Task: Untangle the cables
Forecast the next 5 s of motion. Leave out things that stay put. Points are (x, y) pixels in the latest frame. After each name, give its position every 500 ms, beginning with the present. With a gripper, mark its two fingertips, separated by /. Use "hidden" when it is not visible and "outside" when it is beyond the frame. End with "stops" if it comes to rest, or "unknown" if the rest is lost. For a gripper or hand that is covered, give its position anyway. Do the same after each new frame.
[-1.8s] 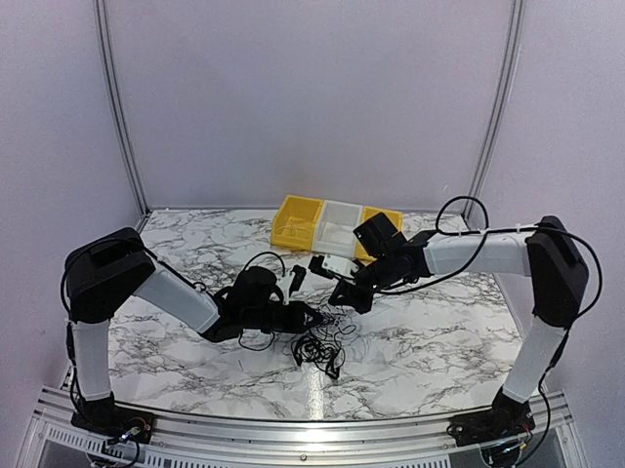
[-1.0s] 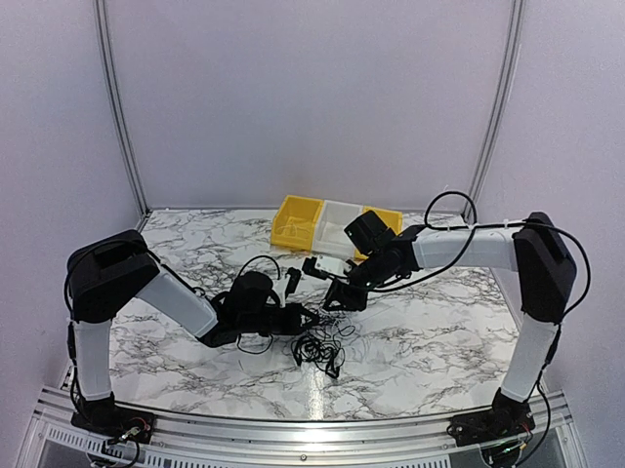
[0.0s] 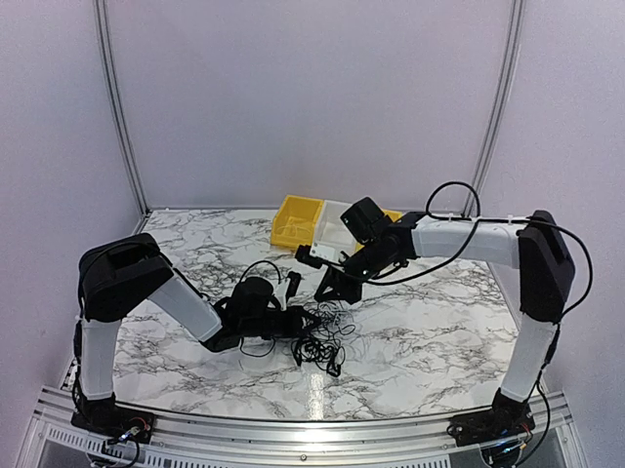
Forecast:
white cable: (337, 325) (338, 325) (338, 327) (338, 327) (332, 314) (315, 276) (311, 243) (321, 251) (308, 264) (290, 241) (282, 173)
robot's left gripper: (319, 322)/(319, 322) (315, 322)/(316, 322) (312, 321)/(312, 321) (312, 321)/(312, 321) (311, 320)/(312, 320) (306, 323)/(306, 323) (302, 324)/(302, 324) (276, 306)/(286, 306) (265, 244)/(284, 249) (313, 266)/(331, 269) (307, 297)/(322, 299)
robot's right gripper: (316, 299)/(316, 298) (316, 276)/(318, 268) (319, 312)/(321, 302) (322, 312)/(323, 305) (320, 300)/(320, 300) (300, 250)/(300, 249) (317, 161)/(317, 161) (314, 180)/(314, 180) (296, 228)/(296, 228) (273, 194)/(273, 194) (273, 117)/(273, 117)

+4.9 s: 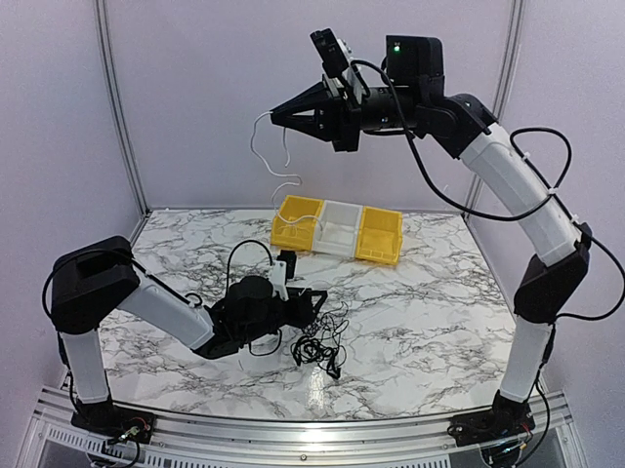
white cable: (280, 173) (294, 175) (357, 179) (386, 199) (379, 224) (381, 221) (378, 230) (375, 239) stops
white cable: (320, 328) (316, 327) (301, 315) (300, 314) (300, 316) (301, 317) (301, 317) (301, 317) (301, 317) (302, 316) (307, 308)
robot's left gripper: (311, 293)/(326, 295) (292, 308)/(309, 310) (275, 286)/(293, 287) (270, 287)/(288, 289) (270, 292)/(289, 293) (271, 295)/(290, 296) (271, 295)/(290, 296) (272, 295)/(290, 297) (277, 293)/(293, 294) (277, 291)/(293, 292) (268, 289)/(291, 290)
robot's right gripper: (272, 118)/(272, 117) (308, 112)/(308, 112) (359, 145)/(359, 145) (387, 154)/(387, 154) (377, 195)/(377, 195) (383, 179)/(383, 179) (382, 217)/(382, 217) (386, 210)/(395, 207) (328, 281)/(330, 261) (310, 339)/(304, 314) (302, 299)/(302, 299)

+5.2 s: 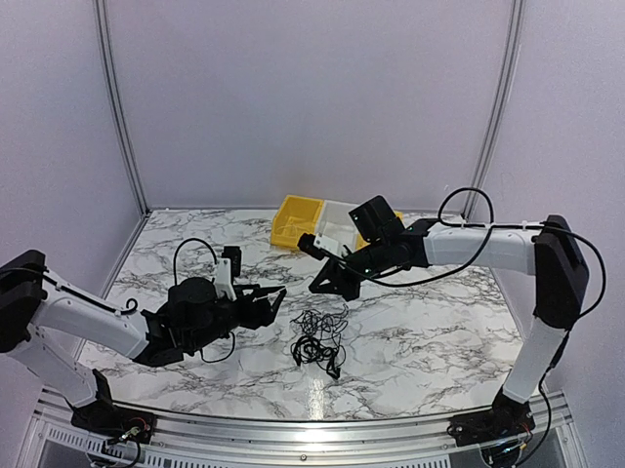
white cable: (311, 302) (330, 269) (335, 174) (328, 143) (348, 51) (325, 127) (305, 174) (308, 176) (345, 152) (376, 198) (383, 228)
thin black cable: (320, 325) (322, 320) (326, 308) (331, 312) stops
robot's left gripper: (259, 288)/(285, 290) (230, 303)/(259, 305) (248, 299)/(274, 308) (323, 258)/(350, 268) (327, 298)/(348, 305) (278, 287)/(301, 293) (242, 292)/(265, 296) (241, 296)/(265, 300) (246, 296)/(270, 302) stops
robot's right gripper: (311, 289)/(311, 289) (335, 238)/(335, 238) (339, 128)/(339, 127) (316, 135)/(316, 135) (377, 34)/(377, 34) (334, 120)/(335, 119) (306, 158)/(306, 158) (309, 163)/(309, 163) (353, 131)/(353, 131) (385, 174)/(385, 174) (382, 220)/(382, 220)

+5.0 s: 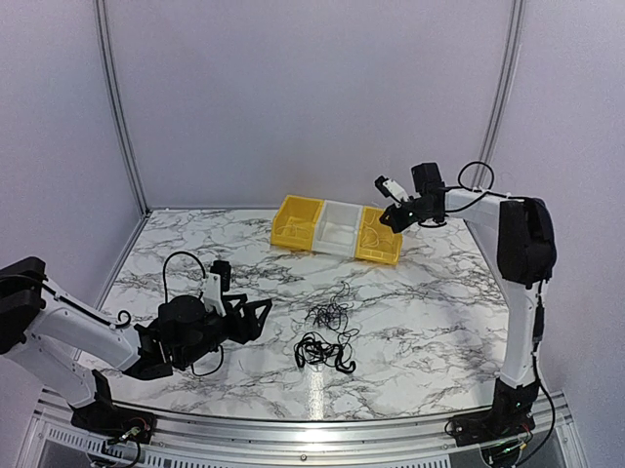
robot's left gripper: (246, 298)/(271, 303) (246, 299)/(271, 304) (256, 263)/(280, 260) (259, 272)/(282, 269) (259, 273)/(282, 269) (259, 275)/(281, 271) (258, 278)/(281, 274) (258, 281)/(280, 277) stops
robot's right gripper: (382, 220)/(382, 220) (378, 224)/(386, 220) (396, 203)/(406, 200) (409, 228)/(417, 229) (408, 219)/(413, 222) (404, 223)/(407, 227) (398, 220)/(401, 223) (376, 205)/(385, 204) (371, 211)/(387, 207) (377, 215)/(388, 213) (370, 221)/(370, 221)

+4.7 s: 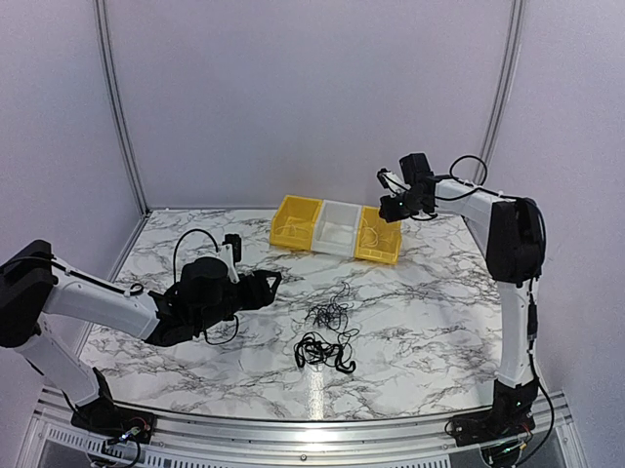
white cable: (292, 230) (292, 230) (292, 230) hidden hidden hidden hidden hidden hidden hidden (375, 206)
robot's left gripper: (258, 280)/(280, 277) (257, 283)/(279, 280) (256, 281)/(279, 278) (269, 229)/(292, 217) (289, 230)/(305, 213) (289, 225)/(300, 206) (291, 222)/(300, 204) (291, 221)/(296, 211) (297, 205)/(297, 205) (336, 162)/(336, 162) (376, 175)/(376, 175)
robot's right gripper: (380, 215)/(382, 215) (368, 221)/(368, 221) (367, 217)/(371, 217) (385, 205)/(400, 202) (405, 233)/(418, 225) (405, 225)/(416, 216) (403, 226)/(414, 216) (402, 227)/(412, 218) (402, 227)/(412, 218) (407, 225)/(419, 216) (428, 218)/(443, 213)

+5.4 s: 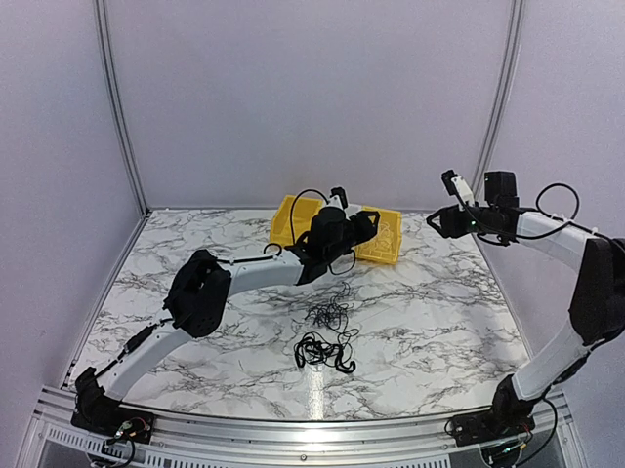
white cable: (365, 244) (360, 251) (355, 259) (353, 260) (353, 260) (353, 260) (352, 255) (351, 229) (368, 190) (377, 194) (382, 195)
robot's left gripper: (363, 222)/(376, 216) (345, 220)/(365, 212) (285, 270)/(308, 267) (260, 284)/(283, 282) (256, 289)/(279, 288) (256, 290)/(279, 288) (258, 290)/(280, 288) (258, 290)/(281, 286) (257, 293)/(279, 290) (257, 293)/(279, 290) (259, 297)/(281, 294)
robot's right gripper: (427, 220)/(442, 215) (417, 232)/(429, 225) (362, 255)/(370, 242) (353, 264)/(361, 251) (361, 270)/(369, 254) (366, 267)/(370, 252) (369, 250)/(369, 249) (385, 201)/(385, 201) (408, 178)/(408, 178) (422, 193)/(422, 193) (432, 194)/(432, 194)

